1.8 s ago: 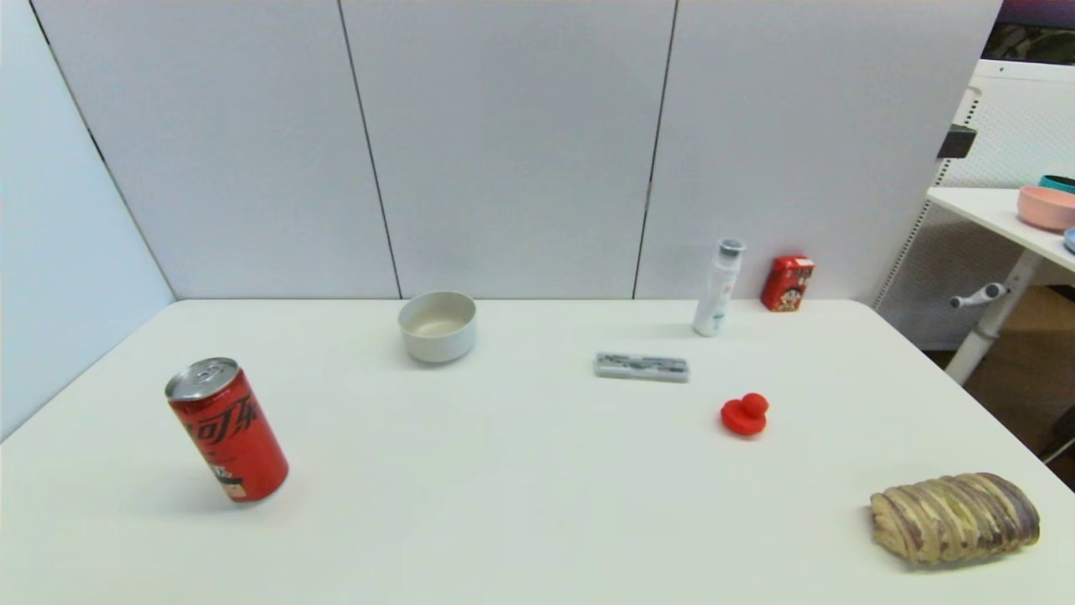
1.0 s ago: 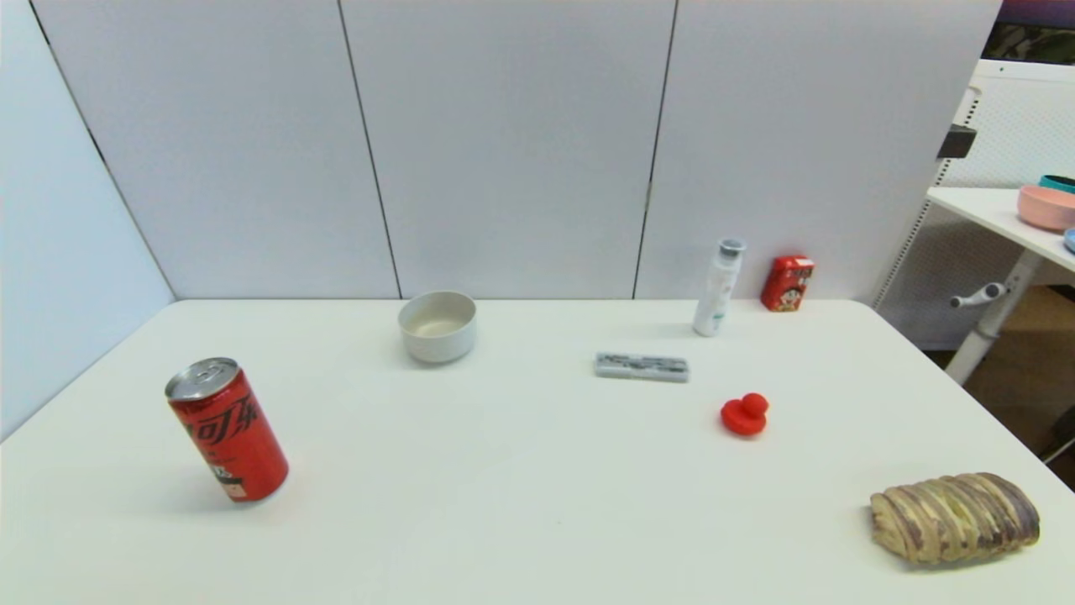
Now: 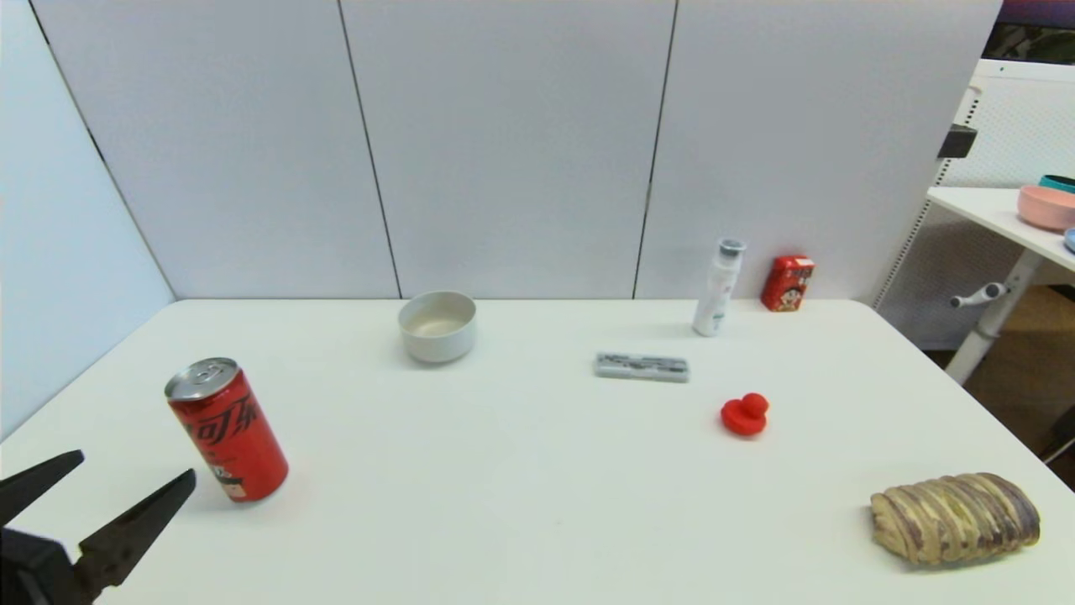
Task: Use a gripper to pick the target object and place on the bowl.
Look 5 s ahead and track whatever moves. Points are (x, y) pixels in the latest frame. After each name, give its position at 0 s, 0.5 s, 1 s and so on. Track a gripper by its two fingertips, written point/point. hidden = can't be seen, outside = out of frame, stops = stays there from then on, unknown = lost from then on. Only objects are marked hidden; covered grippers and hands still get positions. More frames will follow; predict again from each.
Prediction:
red Coca-Cola can: (228, 430) (228, 430) (228, 430) (228, 430) (228, 430) (228, 430) (228, 430) (226, 429) (225, 418) (233, 352) (273, 262)
robot's left gripper: (87, 471)/(194, 496) (183, 456)/(277, 473) (191, 437)/(283, 447) (191, 435)/(282, 441) (199, 427)/(288, 431) (208, 425)/(295, 428) (213, 424)/(299, 427) (232, 422)/(280, 424) (233, 418)/(281, 420) (233, 361)/(282, 365) (284, 243)/(330, 248)

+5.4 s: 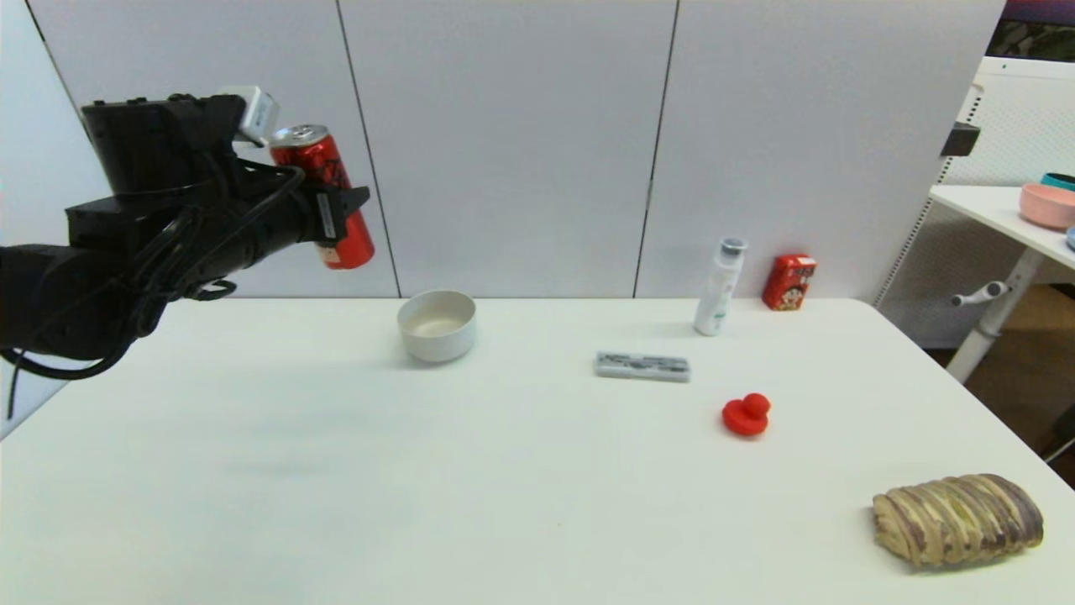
red Coca-Cola can: (324, 197) (372, 197) (398, 219) (420, 247) (438, 271) (435, 279) (433, 286) stops
robot's left gripper: (333, 196)/(374, 200) (380, 188)/(417, 192) (432, 236)/(466, 241) (444, 259)/(476, 265) (443, 268)/(475, 274) (436, 276)/(467, 282) (438, 281)/(469, 287) (439, 285)/(470, 291) (440, 286)/(471, 292) (436, 284)/(475, 292) (427, 275)/(477, 285)

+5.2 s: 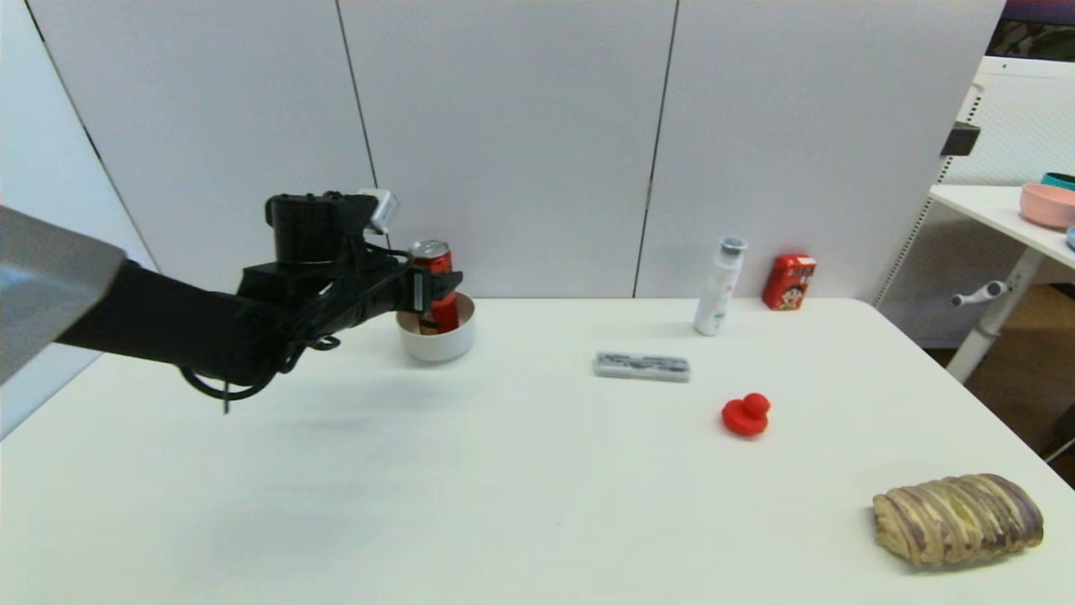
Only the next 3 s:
robot's left gripper: (414, 272)/(469, 284) (291, 317)/(368, 342) (12, 431)/(116, 470) outside outside stops

